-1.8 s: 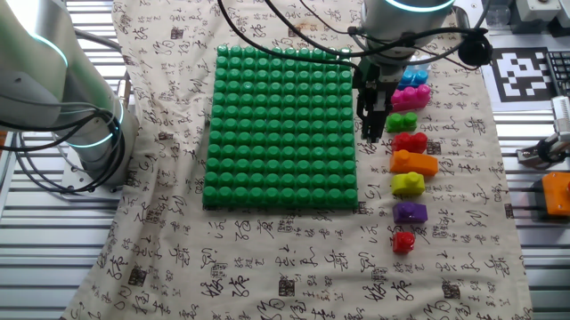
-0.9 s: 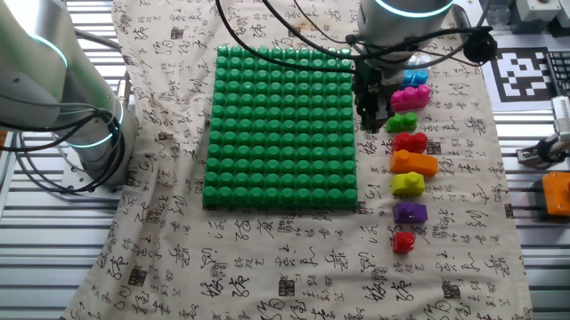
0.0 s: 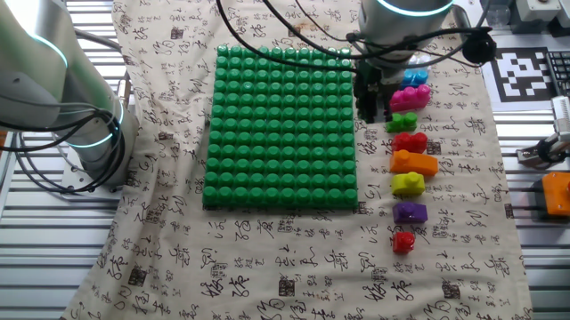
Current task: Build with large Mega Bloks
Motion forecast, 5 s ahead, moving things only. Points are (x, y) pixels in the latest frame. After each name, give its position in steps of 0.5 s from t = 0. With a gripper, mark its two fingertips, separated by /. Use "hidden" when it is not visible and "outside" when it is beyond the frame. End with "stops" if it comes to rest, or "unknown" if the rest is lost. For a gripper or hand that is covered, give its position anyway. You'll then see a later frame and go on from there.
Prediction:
gripper: (363, 116)/(363, 116) (366, 126)/(366, 126) (387, 173)/(387, 173) (409, 218)/(409, 218) (407, 225)/(407, 225) (407, 224)/(407, 224) (408, 225)/(408, 225) (408, 225)/(408, 225) (410, 229)/(413, 243) (409, 230)/(413, 250) (408, 233)/(412, 253)

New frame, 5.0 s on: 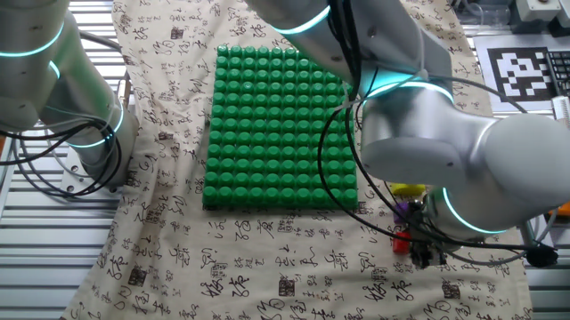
small red block: (403, 243) (402, 243) (401, 239) (386, 220) (371, 201) (363, 194) (361, 193) (360, 192) (358, 190) (348, 188) (354, 191)
gripper: (407, 234)/(411, 253) (405, 234)/(409, 252) (405, 233)/(407, 248) (392, 209)/(394, 224) (372, 189)/(374, 203) (365, 187)/(366, 201) (365, 187)/(366, 201) (365, 187)/(366, 201) (363, 187)/(365, 200) (351, 181)/(352, 194) (357, 184)/(358, 197)

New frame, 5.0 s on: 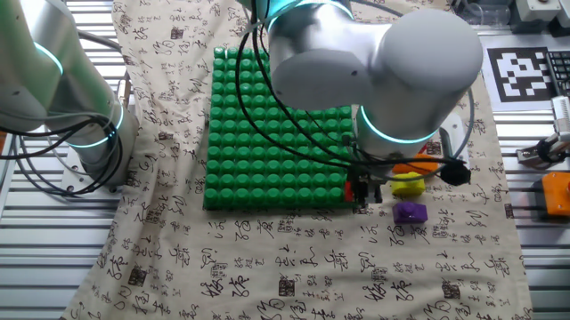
gripper: (357, 184)/(358, 197) (359, 189)/(360, 201) (359, 190)/(360, 203) (360, 190)/(361, 203) (360, 189)/(362, 202) (361, 187)/(363, 205) (363, 179)/(367, 206) (390, 187)/(394, 206) (399, 191)/(403, 209) stops

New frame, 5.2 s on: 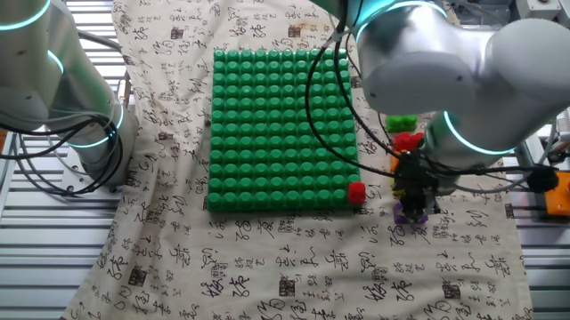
purple block: (410, 212) (410, 212) (410, 212) (410, 212) (410, 213) (410, 213) (410, 213) (410, 213) (410, 213) (406, 204) (400, 196)
gripper: (398, 192)/(403, 211) (398, 197)/(402, 216) (402, 204)/(406, 222) (403, 202)/(407, 221) (404, 204)/(408, 223) (404, 206)/(407, 221) (404, 207)/(407, 221) (404, 207)/(407, 221) (404, 207)/(407, 221) (401, 201)/(404, 213) (393, 191)/(396, 204)

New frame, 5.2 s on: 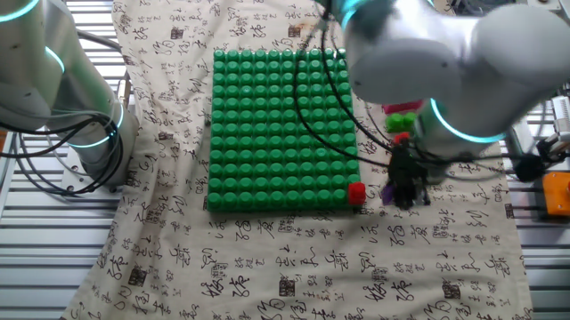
purple block: (397, 193) (388, 179) (382, 168) (386, 172) (383, 170) (372, 165) (361, 159) (356, 160) (352, 161) stops
gripper: (392, 187)/(395, 200) (381, 166)/(383, 178) (377, 162)/(379, 175) (381, 165)/(383, 177) (382, 165)/(383, 177) (376, 161)/(378, 174) (355, 151)/(357, 163) (351, 152)/(352, 164) (347, 153)/(349, 165) (342, 155)/(344, 167) (341, 152)/(342, 164)

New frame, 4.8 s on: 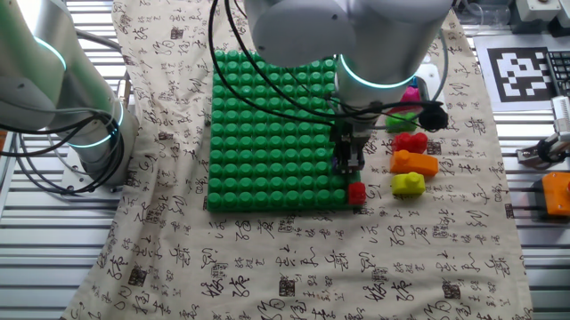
gripper: (340, 153)/(341, 165) (341, 153)/(342, 164) (340, 155)/(342, 167) (340, 157)/(342, 168) (340, 156)/(342, 168) (340, 156)/(342, 169) (341, 151)/(344, 170) (353, 140)/(357, 166) (378, 154)/(380, 164) (393, 167)/(393, 167) (393, 169)/(393, 169)

